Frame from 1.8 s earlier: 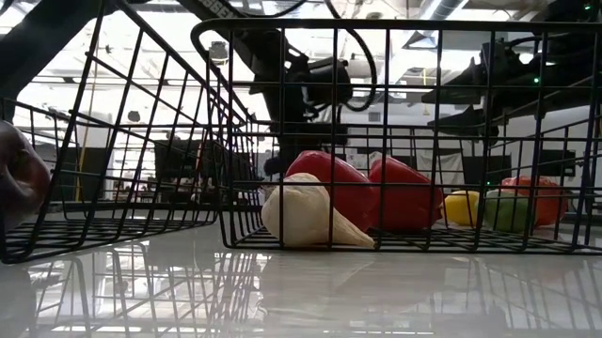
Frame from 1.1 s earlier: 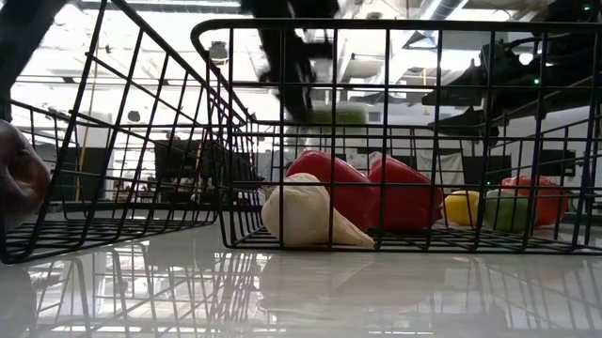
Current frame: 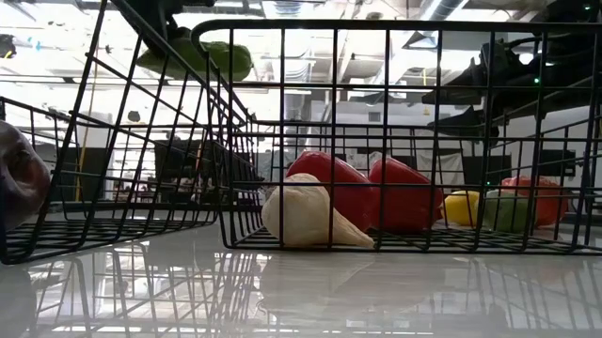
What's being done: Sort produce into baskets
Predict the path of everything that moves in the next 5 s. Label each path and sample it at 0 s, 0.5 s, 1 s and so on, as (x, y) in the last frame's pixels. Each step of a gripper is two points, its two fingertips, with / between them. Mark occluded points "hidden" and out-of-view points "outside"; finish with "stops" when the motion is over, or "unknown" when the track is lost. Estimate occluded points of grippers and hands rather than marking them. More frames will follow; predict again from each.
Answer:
green pepper: (197, 61) (267, 41) (292, 142) (307, 203) stops
robot's left gripper: (178, 76)/(167, 62) (253, 67)/(243, 51) (297, 97)/(285, 79) (295, 101)/(285, 94) (289, 110)/(280, 108) (298, 8)/outside outside (253, 25)/(252, 21) (235, 32)/(232, 23) (226, 38)/(224, 29) (221, 38)/(220, 30)
robot's right gripper: (421, 100)/(427, 128) (421, 101)/(427, 128) (421, 102)/(427, 129) (420, 115)/(431, 139) (402, 145)/(416, 160) (379, 157)/(392, 167) (387, 177)/(401, 182) (391, 192)/(408, 190) (394, 221)/(406, 219) (376, 206)/(382, 204) (369, 200)/(373, 199)

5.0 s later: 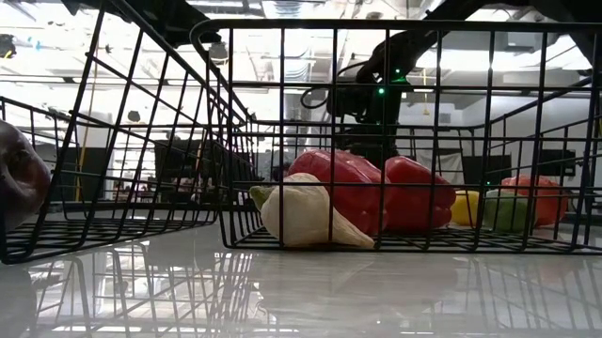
purple sweet potato: hidden hidden hidden hidden hidden hidden hidden hidden (420, 150) (440, 170) (450, 179)
robot's left gripper: (221, 38)/(220, 30) (221, 38)/(220, 30) (221, 38)/(220, 30) (221, 38)/(220, 31) (220, 41)/(220, 34) (220, 41)/(220, 34) (220, 41)/(220, 35) (219, 45)/(219, 38) (219, 45)/(219, 38) (218, 48)/(218, 40) (217, 50)/(217, 42)
robot's right gripper: (369, 200)/(373, 199) (364, 198)/(371, 195) (351, 196)/(360, 192) (352, 210)/(361, 206) (363, 211)/(368, 208) (368, 210)/(369, 210) (347, 165)/(347, 165) (338, 118)/(338, 119) (342, 79)/(340, 84) (353, 97)/(350, 102) (352, 139)/(355, 137)

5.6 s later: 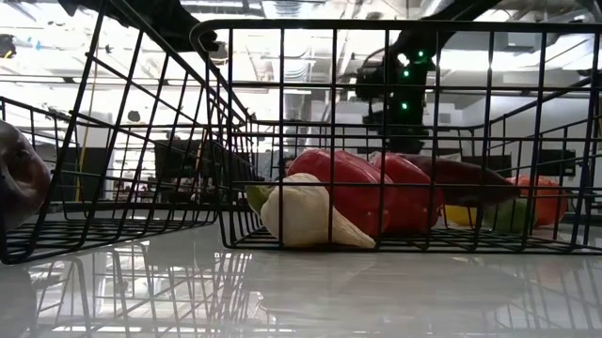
purple sweet potato: (450, 179) (450, 179) (450, 179) (454, 180) (458, 180) (461, 180) (465, 180) (468, 180) stops
yellow lemon: (463, 207) (463, 207) (463, 207) (462, 208) (461, 208) (460, 208) hidden hidden (332, 97) (289, 43) (218, 21)
white garlic bulb: (307, 213) (307, 213) (307, 213) (301, 214) (295, 214) (290, 215) stops
black wire basket: (414, 137) (414, 137) (414, 137) (409, 136) (404, 135) (400, 134) stops
red tomato: (533, 201) (533, 201) (533, 201) (543, 203) (553, 204) (562, 206) stops
robot's left gripper: (218, 47)/(217, 38) (217, 49)/(216, 40) (217, 51)/(215, 41) (218, 48)/(216, 37) (218, 48)/(216, 38) (218, 48)/(216, 38) (218, 49)/(216, 39) (218, 48)/(216, 38) (222, 35)/(218, 24) (207, 2)/outside outside
robot's right gripper: (397, 178)/(404, 175) (448, 172)/(447, 170) (502, 168)/(499, 169) (529, 190)/(521, 186) (502, 197)/(497, 189) (482, 194)/(468, 189) (475, 215)/(461, 211) (472, 209)/(464, 205) (387, 135)/(390, 138) (269, 13)/(272, 37) (208, 7)/(213, 37)

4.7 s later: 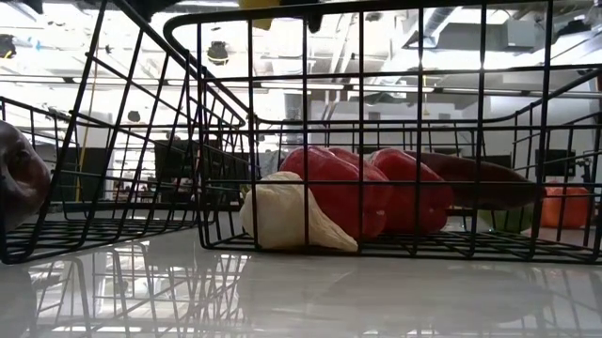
green pepper: (297, 203) (297, 203) (297, 203) hidden (354, 204) stops
purple sweet potato: (469, 180) (469, 180) (482, 186) (531, 207) (546, 209) (546, 210) (549, 211) (551, 213) stops
yellow lemon: (260, 8) (191, 30) (161, 189) (176, 200) (207, 200) (191, 200) (179, 200) (168, 200) (158, 200) stops
dark red apple: (8, 176) (8, 176) (28, 178) (118, 188) (160, 190) (156, 190) (122, 189) (88, 189) (60, 189) stops
white garlic bulb: (287, 215) (287, 215) (298, 215) (339, 214) (345, 214) (346, 214) (347, 214) stops
red bell pepper: (335, 192) (335, 192) (344, 192) (380, 192) (386, 192) (386, 192) (388, 192) stops
red bell pepper: (407, 192) (407, 192) (417, 192) (457, 193) (467, 193) (467, 193) (469, 194) stops
black wire basket: (398, 133) (398, 133) (405, 135) (432, 139) (436, 140) stops
black wire basket: (108, 139) (108, 139) (117, 140) (157, 147) (175, 152) (172, 152) (160, 149) (147, 147) (136, 146) stops
robot's left gripper: outside outside outside (192, 4)/outside (194, 7)/outside (193, 9)/outside stops
robot's right gripper: outside/(253, 13) (183, 16)/(189, 46) (206, 62)/(212, 97) (279, 75)/(282, 103) (311, 108)/(323, 113) (305, 174)/(315, 177) (304, 155)/(310, 161) (385, 157)/(390, 161) (413, 199)/(417, 199) (406, 215)/(409, 214) (378, 204)/(383, 204)

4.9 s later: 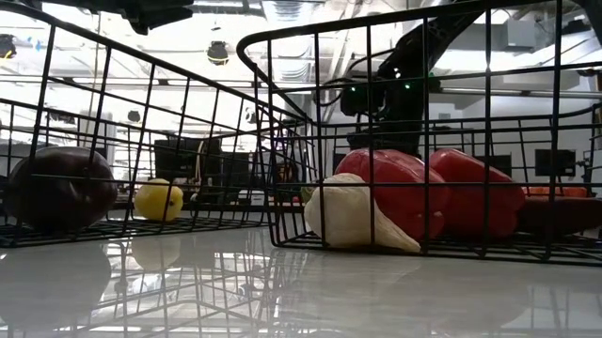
large yellow lemon: hidden (336, 125) (301, 153) (266, 182) (252, 193) stops
white garlic bulb: (351, 215) (351, 215) (351, 215) (351, 215) (351, 215) (351, 215) (351, 215) (351, 215) (351, 215) (340, 216) (330, 217)
black wire basket: (438, 139) (438, 139) (438, 139) (438, 139) (438, 139) (438, 139) (438, 139) (438, 139) (438, 139) (428, 136) (419, 134)
robot's right gripper: (385, 211)/(390, 210) (330, 133)/(335, 141) (253, 29)/(251, 50) (248, 63)/(251, 87) (349, 122)/(351, 129) (370, 163)/(372, 162) (386, 181)/(396, 180) (458, 182)/(472, 182) (477, 182)/(478, 194) (418, 186)/(417, 197) (416, 177)/(408, 190)

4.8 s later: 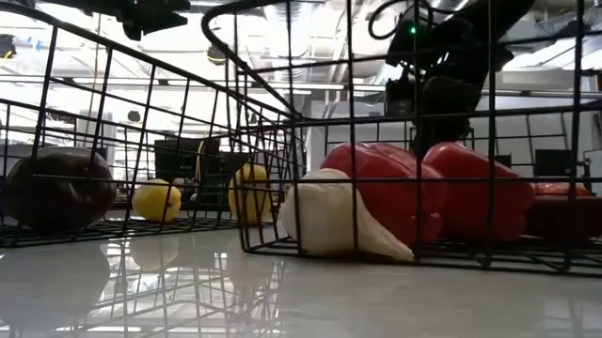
pale orange fruit: hidden hidden hidden hidden hidden hidden hidden hidden (319, 94) (240, 77) (196, 199)
robot's left gripper: (189, 21)/(191, 9) (189, 21)/(191, 9) (189, 22)/(191, 10) (189, 20)/(192, 8) (189, 20)/(192, 8) (189, 22)/(191, 11) (189, 22)/(191, 11) (189, 17)/(192, 3) stops
robot's right gripper: (417, 181)/(411, 195) (397, 179)/(398, 182) (386, 173)/(379, 180) (392, 181)/(380, 191) (412, 197)/(396, 204) (387, 216)/(376, 221) (376, 216)/(368, 220) (374, 192)/(371, 197) (312, 95)/(309, 106) (238, 81)/(235, 97) (281, 89)/(276, 106)

